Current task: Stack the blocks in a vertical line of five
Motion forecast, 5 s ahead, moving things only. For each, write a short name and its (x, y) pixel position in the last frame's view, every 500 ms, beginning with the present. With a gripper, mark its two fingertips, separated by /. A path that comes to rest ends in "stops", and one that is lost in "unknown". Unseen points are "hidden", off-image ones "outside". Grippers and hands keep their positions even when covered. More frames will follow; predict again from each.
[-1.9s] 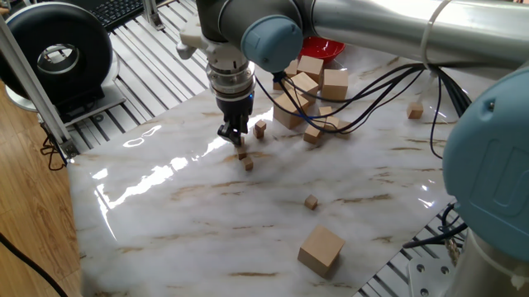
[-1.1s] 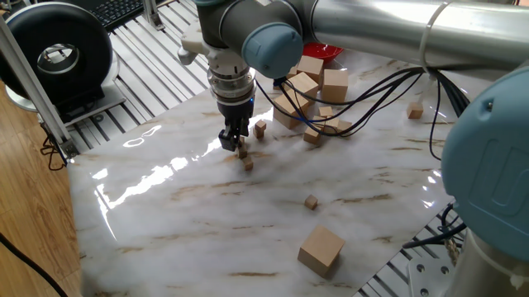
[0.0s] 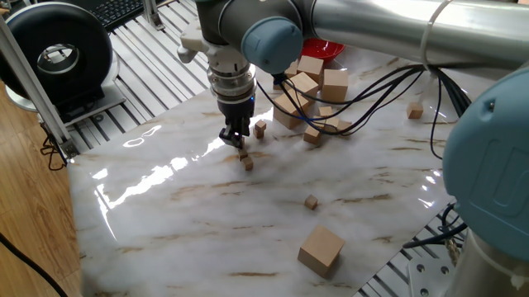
gripper: (239, 148)/(246, 136) (239, 147)/(245, 135) (238, 145)/(244, 133) (237, 144)/(244, 132) (238, 141)/(243, 129) (230, 118)/(230, 108) (184, 106)/(181, 98) (183, 108)/(177, 101) (206, 114)/(196, 107) (216, 126)/(201, 120) (235, 133)/(218, 129)

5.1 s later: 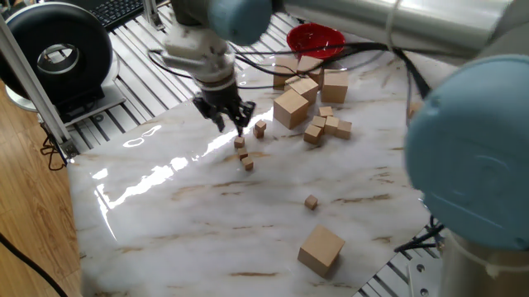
small wooden cube: (239, 142) (239, 142) (239, 142) (234, 141) (229, 140) (225, 139) (222, 135) (219, 127) (217, 111) (219, 90) (226, 75)
gripper: (241, 135)/(224, 131) (253, 135)/(236, 132) (249, 137)/(232, 133) (243, 140)/(226, 134) (237, 141)/(223, 136) (230, 140)/(222, 136) (229, 137)/(221, 133) (225, 130)/(219, 126) (222, 115)/(217, 111) (224, 93)/(221, 89) (228, 79)/(227, 75)

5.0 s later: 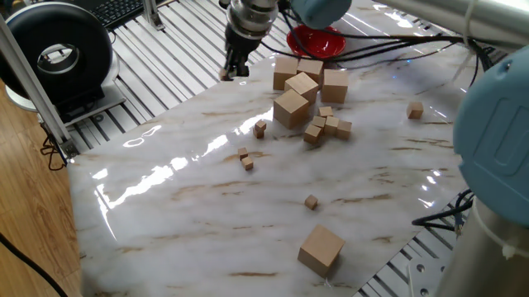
small wooden cube: (226, 75) (241, 82) (248, 91) (253, 101) (258, 108) (260, 113) (260, 116) (260, 117) stops
gripper: (229, 79)/(228, 75) (244, 85)/(244, 85) (249, 96)/(249, 96) (254, 105)/(254, 105) (258, 112)/(259, 112) (262, 116)/(262, 116) (261, 119)/(262, 119) stops

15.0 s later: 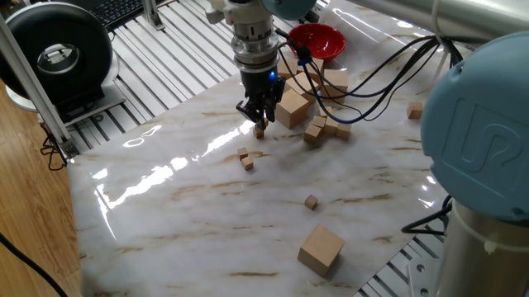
gripper: (261, 129)/(270, 121) (260, 130)/(271, 120) (261, 130)/(273, 118) (266, 126)/(277, 113) (266, 125)/(277, 112) (259, 127)/(270, 115) (247, 130)/(258, 120) (237, 137)/(246, 130) (225, 139)/(235, 133) (220, 140)/(234, 135) (227, 146)/(243, 140)

